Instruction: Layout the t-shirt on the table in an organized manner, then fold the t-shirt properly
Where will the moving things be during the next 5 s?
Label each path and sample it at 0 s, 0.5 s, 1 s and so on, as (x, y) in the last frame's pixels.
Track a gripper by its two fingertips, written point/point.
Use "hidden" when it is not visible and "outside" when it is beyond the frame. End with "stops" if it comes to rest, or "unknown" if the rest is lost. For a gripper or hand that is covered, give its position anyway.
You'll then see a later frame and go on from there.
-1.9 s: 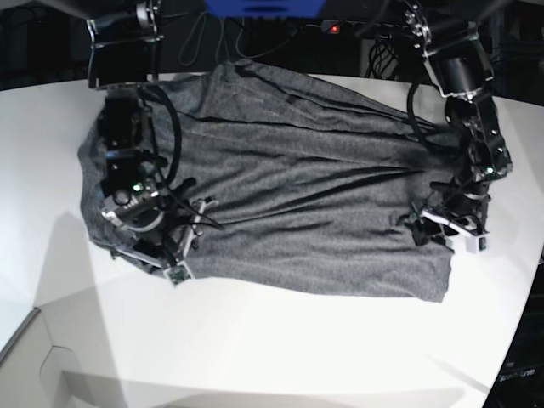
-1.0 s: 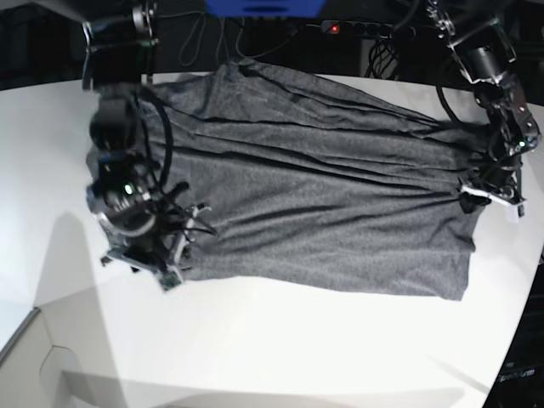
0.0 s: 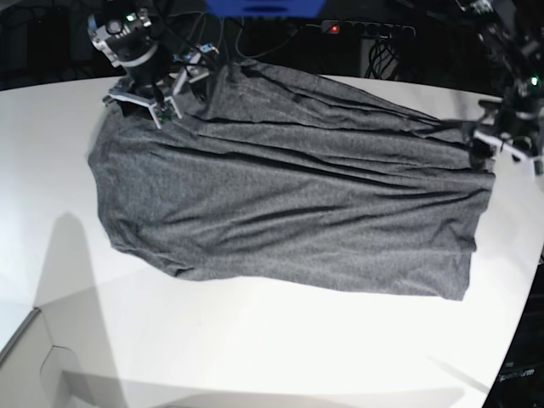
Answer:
grey t-shirt: (286, 185) (286, 185) (286, 185) (286, 185) (286, 185) (287, 184) (288, 181) (286, 190) (285, 197) (283, 203) (282, 208)
robot's left gripper: (511, 161)/(475, 168) (498, 141)/(463, 146) (504, 130)/(471, 138) (498, 136)/(465, 143) (489, 137)/(475, 140) (480, 139)/(478, 139) (488, 141)/(486, 142) (496, 159)/(493, 159) (494, 190)/(491, 190) (484, 224)/(482, 224) (475, 228)/(473, 229)
robot's right gripper: (202, 99)/(167, 115) (227, 75)/(192, 93) (255, 62)/(222, 82) (255, 61)/(222, 81) (249, 65)/(216, 82) (257, 66)/(241, 75) (239, 74)/(237, 76) (223, 94)/(221, 95) (216, 148)/(214, 149) (220, 164)/(218, 166) (219, 182)/(217, 183)

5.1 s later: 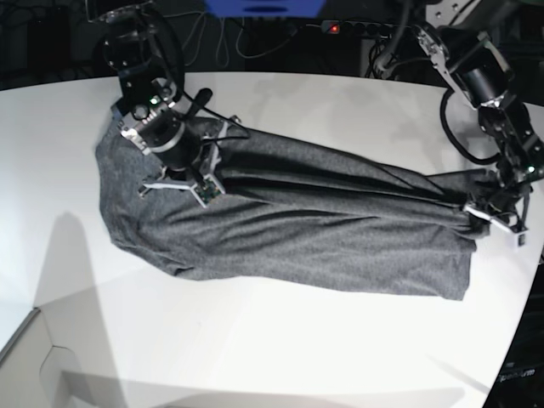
grey t-shirt: (281, 209) (281, 209) (281, 209) (281, 209) (286, 207) (292, 200) (296, 185) (301, 170) (303, 166) stops
robot's left gripper: (474, 226)/(471, 226) (488, 227)/(459, 232) (490, 181)/(459, 189) (479, 192)/(462, 198) (482, 194)/(481, 194) (491, 186)/(490, 186) (500, 163)/(499, 164) (503, 144)/(502, 144) (509, 143)/(497, 144) (520, 161)/(505, 162) (539, 240)/(527, 247)
robot's right gripper: (219, 185)/(217, 186) (196, 193)/(177, 202) (175, 165)/(153, 175) (171, 128)/(150, 138) (152, 124)/(129, 132) (136, 120)/(133, 121) (134, 104)/(131, 105) (141, 84)/(139, 85) (144, 86)/(136, 90) (153, 108)/(126, 119) (153, 139)/(125, 149)

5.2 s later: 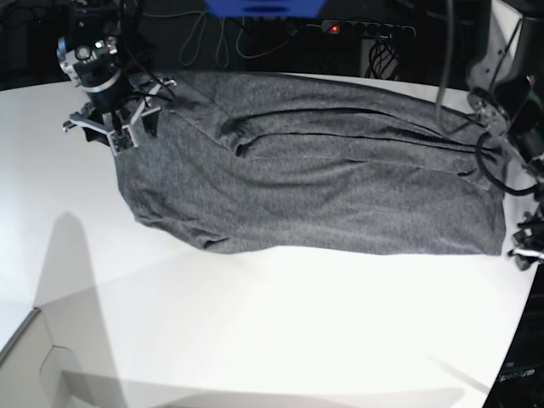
robot's left gripper: (531, 260)/(519, 267) (515, 258)/(503, 265) (510, 255)/(498, 262) (507, 246)/(495, 253) (498, 251)/(497, 251) (505, 265)/(504, 266) (517, 229)/(516, 230) (522, 211)/(521, 211) (528, 214)/(527, 214) (533, 220)/(532, 221) outside
robot's right gripper: (152, 134)/(125, 144) (150, 139)/(123, 149) (152, 133)/(125, 143) (151, 136)/(125, 146) (151, 136)/(125, 146) (152, 136)/(125, 146) (142, 151)/(115, 159) (185, 196)/(152, 212) (203, 212)/(175, 232) (191, 219)/(186, 223) (179, 204)/(178, 205)

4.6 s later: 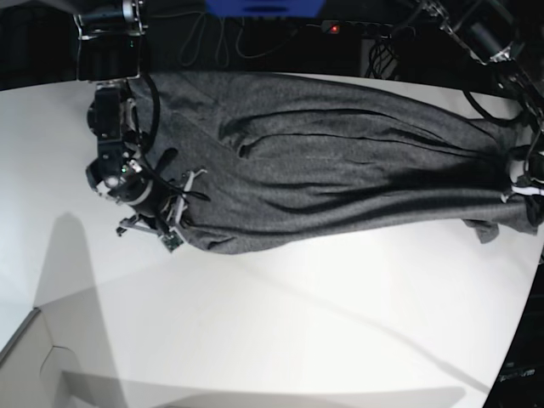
grey t-shirt: (308, 157) (306, 156) (306, 156) (306, 156) (308, 168) (310, 180) (308, 183) (303, 181) (303, 178) stops
robot's left gripper: (535, 222)/(534, 223) outside outside outside outside outside (525, 285)/(524, 285) (520, 261)/(519, 262) (517, 234)/(515, 235) (516, 215)/(515, 216) (517, 223)/(516, 224)
robot's right gripper: (189, 221)/(188, 222) (180, 198)/(178, 199) (190, 222)/(176, 233) (209, 230)/(190, 243) (209, 238)/(191, 250) (178, 263)/(177, 264) (145, 277)/(144, 278) (150, 246)/(148, 247) (147, 230)/(145, 230) (148, 216)/(147, 216) (148, 217)/(147, 218)

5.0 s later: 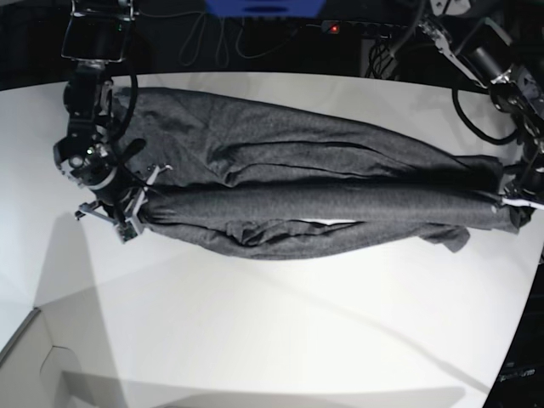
grey t-shirt: (302, 177) (299, 173) (296, 170) (292, 167) (289, 165) (289, 164) (289, 164) (289, 164) (289, 164) (291, 165) (293, 167)
robot's left gripper: (517, 223)/(516, 224) (517, 227)/(517, 227) (518, 224)/(517, 224) (508, 214)/(507, 214) (502, 210)/(502, 211) (511, 206)/(497, 215) (521, 258)/(506, 267) (479, 250)/(466, 260) (454, 249)/(440, 257) (445, 252)/(441, 254) (467, 291)/(467, 291)
robot's right gripper: (148, 217)/(147, 218) (149, 218)/(147, 219) (143, 191)/(141, 192) (141, 158)/(140, 159) (155, 138)/(154, 139) (156, 136)/(147, 144) (157, 153)/(146, 161) stops

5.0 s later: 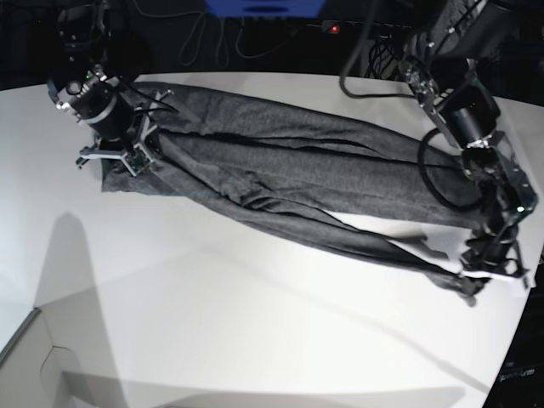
grey t-shirt: (293, 167) (295, 167) (296, 167) (296, 166) (296, 166) (294, 163) (292, 159) (284, 155) stops
robot's left gripper: (467, 291)/(467, 291) (492, 295)/(491, 296) (491, 287)/(490, 288) (487, 278)/(486, 278) (487, 278)/(486, 278) (491, 276)/(490, 276) (499, 249)/(498, 249) (506, 213)/(506, 213) (498, 215)/(497, 216) (494, 211)/(493, 212) (491, 194)/(487, 198)
robot's right gripper: (159, 153)/(149, 161) (159, 165)/(148, 173) (232, 202)/(213, 225) (246, 203)/(229, 225) (234, 215)/(233, 216) (209, 218)/(208, 219) (200, 186)/(198, 188) (211, 127)/(210, 128) (218, 113)/(217, 114) (223, 108)/(222, 109) (224, 104)/(222, 105)

